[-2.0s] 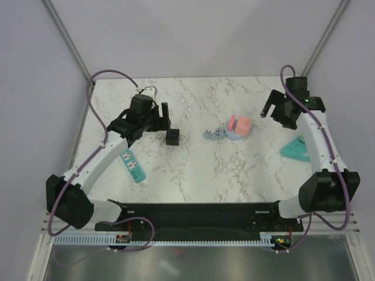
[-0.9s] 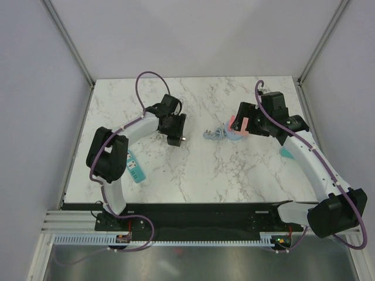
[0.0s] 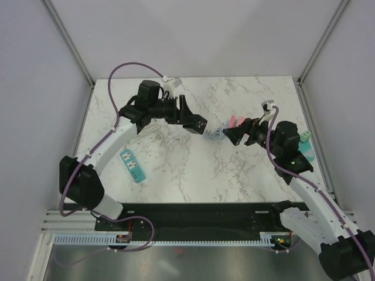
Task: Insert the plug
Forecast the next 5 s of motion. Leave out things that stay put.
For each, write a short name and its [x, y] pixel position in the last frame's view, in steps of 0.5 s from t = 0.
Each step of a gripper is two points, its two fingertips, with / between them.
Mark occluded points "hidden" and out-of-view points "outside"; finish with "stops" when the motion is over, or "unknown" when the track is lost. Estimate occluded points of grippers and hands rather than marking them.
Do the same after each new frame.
black cube plug adapter: [198, 124] [200, 104] [196, 98] [197, 98] [199, 99] [203, 107] [203, 123] [202, 127] [203, 129] [206, 128] [211, 124]
robot's left gripper: [189, 121]/[198, 121] [196, 107]/[197, 96] [191, 102]/[190, 91] [193, 104]/[192, 93] [191, 107]/[190, 96] [190, 116]/[195, 107] [183, 114]/[195, 116] [188, 127]/[200, 131] [193, 131]/[202, 133] [199, 135]/[205, 132] [205, 129]/[207, 122]
robot's right gripper: [224, 130]/[238, 126] [200, 124]/[218, 114] [192, 113]/[211, 103] [186, 107]/[206, 98] [185, 105]/[200, 98] [192, 110]/[207, 102] [196, 135]/[208, 124] [194, 138]/[206, 127] [194, 140]/[206, 129] [198, 138]/[214, 124] [202, 129]/[218, 117]

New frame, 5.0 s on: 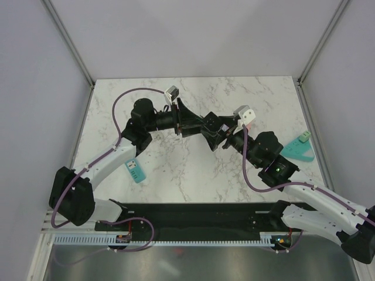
black cube plug adapter: [212, 124] [212, 120] [217, 122] [230, 130] [219, 133] [214, 133] [209, 130] [203, 128] [180, 135] [161, 146] [159, 154]
blue rectangular power strip: [133, 166] [133, 166] [133, 166] [133, 166] [133, 166] [134, 167] [146, 167] [155, 166] [159, 165] stops
coiled white cable: [149, 130] [149, 130] [149, 130] hidden [149, 130] [150, 129] [155, 124] [162, 122] hidden hidden [169, 122]
robot's left gripper: [205, 129]/[207, 122] [206, 128]/[205, 119] [205, 129]/[205, 119] [155, 137]/[166, 123] [122, 174]/[134, 159] [126, 170]/[135, 161] [140, 167]/[151, 164] [151, 165]/[164, 163] [131, 144]/[144, 134] [115, 148]/[123, 131] [115, 157]/[122, 139]
robot's right gripper: [202, 129]/[218, 117] [202, 127]/[214, 116] [205, 128]/[218, 118] [221, 134]/[235, 126] [213, 139]/[226, 130] [208, 140]/[220, 130] [205, 136]/[218, 128] [204, 133]/[217, 124] [180, 135]/[189, 122] [162, 159]/[161, 144] [161, 165]/[157, 152]

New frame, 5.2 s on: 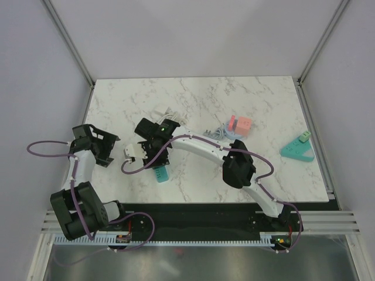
robot's left gripper: [112, 158]/[118, 140] [112, 158]/[116, 140] [114, 159]/[118, 140] [114, 156]/[117, 138] [114, 155]/[118, 137] [110, 151]/[113, 132] [105, 146]/[109, 128] [104, 144]/[107, 125] [106, 132]/[110, 115] [108, 134]/[112, 117] [111, 133]/[117, 116]
robot's right gripper: [161, 165]/[156, 152] [163, 162]/[160, 149] [163, 163]/[160, 150] [162, 166]/[160, 153] [162, 167]/[160, 154] [162, 168]/[159, 155] [160, 169]/[158, 157] [160, 169]/[158, 157] [160, 169]/[157, 156] [162, 171]/[159, 153] [164, 165]/[161, 146]

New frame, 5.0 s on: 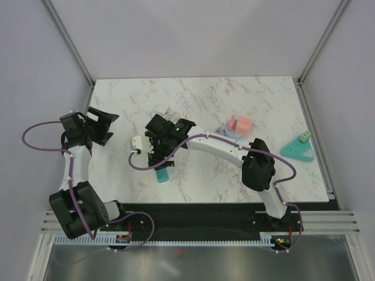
robot's left gripper: [112, 132]/[117, 116] [118, 127]/[124, 113] [114, 122]/[122, 110] [128, 121]/[139, 114] [141, 110]/[156, 107] [147, 112]/[161, 105] [156, 112]/[169, 101] [156, 114]/[167, 105] [163, 96]/[163, 96] [160, 101]/[160, 101] [163, 113]/[165, 112]
robot's right gripper: [163, 165]/[161, 146] [156, 155]/[156, 155] [156, 155]/[156, 155] [163, 147]/[163, 147] [192, 132]/[211, 120] [196, 134]/[216, 123] [195, 134]/[215, 124] [196, 136]/[215, 125] [197, 136]/[217, 127] [219, 118]/[240, 118] [227, 97]/[245, 100]

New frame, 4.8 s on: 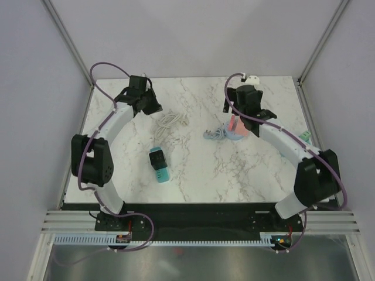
robot's left gripper: [161, 109]/[161, 109] [162, 125]/[169, 122] [165, 127]/[172, 125] [166, 126]/[172, 124] [164, 123]/[172, 121] [152, 121]/[162, 117] [169, 116]/[176, 114] [185, 130]/[190, 128] [192, 136]/[196, 133] [197, 137]/[198, 135] [199, 135]/[200, 133]
robot's right gripper: [228, 104]/[248, 105] [222, 92]/[239, 95] [223, 89]/[238, 93] [226, 86]/[240, 89] [221, 89]/[231, 90] [198, 110]/[207, 105] [193, 131]/[200, 120] [192, 135]/[199, 123] [192, 138]/[198, 126] [192, 144]/[198, 132] [199, 144]/[209, 128]

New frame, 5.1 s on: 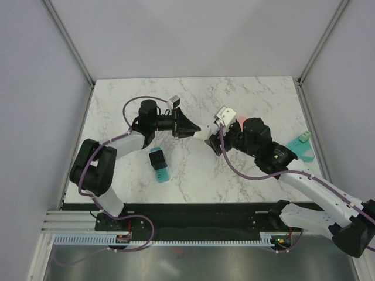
white cube plug adapter: [202, 133] [195, 127] [199, 125] [199, 126] [197, 129] [195, 130] hidden hidden hidden hidden [291, 141]
robot's left gripper: [200, 133]/[200, 130] [198, 130]/[199, 126] [196, 129]/[197, 124] [195, 129]/[196, 124] [194, 131]/[195, 126] [191, 137]/[197, 121] [174, 123]/[188, 117] [175, 135]/[187, 135] [180, 140]/[190, 142] [180, 140]/[189, 144] [180, 141]/[188, 145]
robot's right gripper: [205, 141]/[217, 126] [203, 144]/[215, 128] [199, 145]/[206, 128] [196, 144]/[201, 129] [199, 134]/[200, 129] [204, 138]/[207, 131] [237, 134]/[242, 129] [251, 135]/[256, 133] [277, 126]/[283, 123] [285, 128]/[290, 124] [287, 141]/[291, 138]

